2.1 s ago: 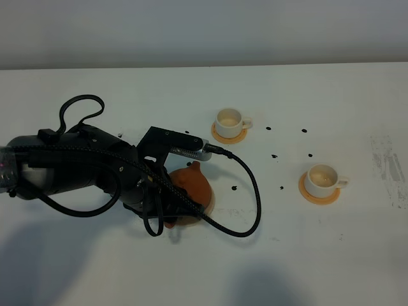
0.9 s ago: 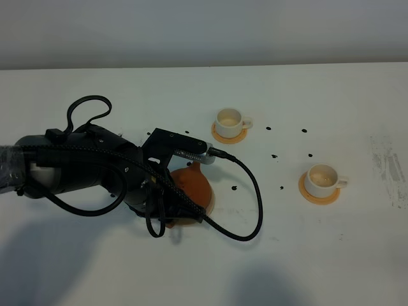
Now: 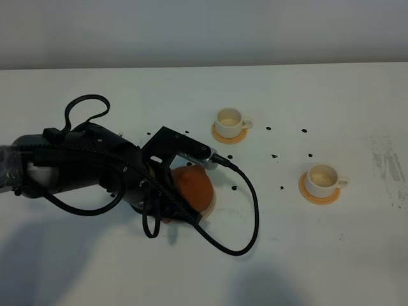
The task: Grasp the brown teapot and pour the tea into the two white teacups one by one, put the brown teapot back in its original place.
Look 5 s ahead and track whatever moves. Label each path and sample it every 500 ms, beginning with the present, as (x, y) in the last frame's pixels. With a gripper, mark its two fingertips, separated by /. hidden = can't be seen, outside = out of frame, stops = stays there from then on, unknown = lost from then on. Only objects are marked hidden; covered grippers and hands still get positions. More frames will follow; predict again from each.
brown teapot: (190, 188) (195, 179) (203, 158) (210, 148) (235, 130) (251, 127) (266, 125) (272, 130) (275, 136) (283, 141) (285, 143)
black robot gripper: (166, 210)/(173, 215) (167, 197)/(174, 203) (174, 174)/(181, 180) (181, 162)/(188, 168) (206, 140)/(212, 147) (222, 135)/(227, 142) (238, 130)/(241, 137) (242, 132)/(245, 140) (244, 136)/(246, 143) (252, 137)/(252, 145) (254, 137)/(254, 145)

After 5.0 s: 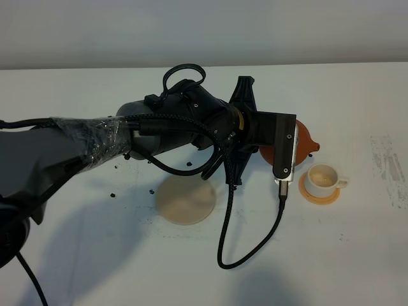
brown teapot: (285, 143) (290, 145) (290, 146) (293, 147) (295, 145) (296, 142) (297, 139) (298, 138) stops
black robot gripper: (254, 137)/(254, 145) (259, 136)/(258, 143) (261, 134)/(259, 142) (265, 133)/(262, 140) (269, 129)/(265, 136) (271, 125)/(266, 132) (273, 121)/(268, 127) (275, 118)/(270, 124) (279, 117)/(274, 123) stops

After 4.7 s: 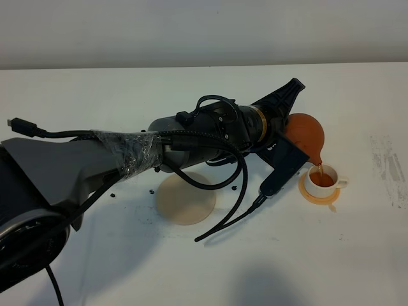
brown teapot: (301, 138) (300, 139) (299, 139) (299, 140) (299, 140) (302, 138) (302, 135) (301, 115) (294, 126) (296, 162) (296, 191)
black robot gripper: (280, 117)/(274, 122) (279, 117)/(273, 122) (279, 117)/(273, 122) (279, 117)/(273, 122) (279, 117)/(273, 122) (279, 118)/(274, 124) (276, 119)/(272, 125) (270, 106)/(269, 113) (262, 128)/(264, 136) (264, 171)/(269, 178) (266, 203)/(272, 210)

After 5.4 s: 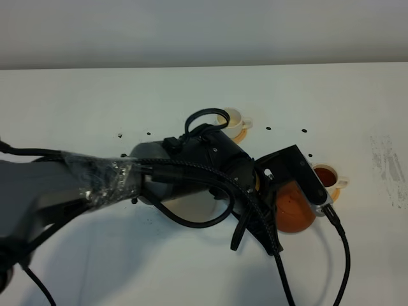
brown teapot: (291, 205) (292, 195) (279, 177) (224, 133) (183, 98) (187, 95) (189, 99) (191, 99) (188, 103) (194, 101) (195, 101)
black robot gripper: (261, 218)/(268, 225) (262, 207)/(268, 214) (250, 188)/(256, 195) (197, 143)/(202, 149) (157, 106)/(161, 112) (160, 100)/(163, 106) (162, 101)/(164, 108) (163, 98)/(164, 105) (161, 101)/(161, 108) (166, 98)/(166, 105) (168, 95)/(168, 102)

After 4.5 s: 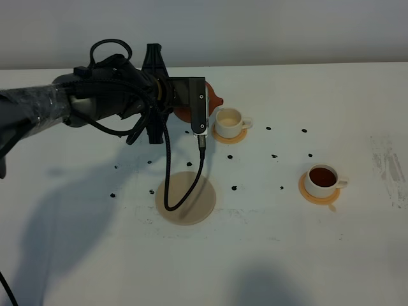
brown teapot: (194, 101) (195, 101) (196, 95) (201, 95) (203, 93) (204, 90) (206, 88) (207, 86) (208, 84) stops
black robot gripper: (166, 98)/(166, 105) (168, 94)/(168, 101) (171, 86)/(169, 93) (177, 83)/(174, 89) (180, 78)/(176, 85) (183, 73)/(178, 79) (185, 70)/(180, 76) (186, 68)/(181, 73) (187, 65)/(183, 70) stops

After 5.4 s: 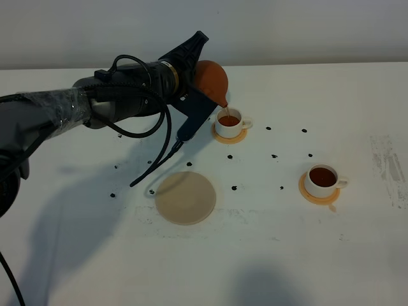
brown teapot: (207, 83) (205, 84) (205, 84) (206, 81) (206, 80) (206, 80) (207, 79) (208, 78) (187, 84) (164, 96) (163, 120)
black robot gripper: (189, 63)/(184, 68) (188, 63)/(183, 68) (188, 63)/(183, 68) (189, 60)/(184, 65) (190, 59)/(184, 64) (190, 59)/(184, 64) (189, 60)/(184, 65) (185, 63)/(181, 69) (162, 79)/(162, 85) (138, 102)/(141, 108) (138, 134)/(144, 139)

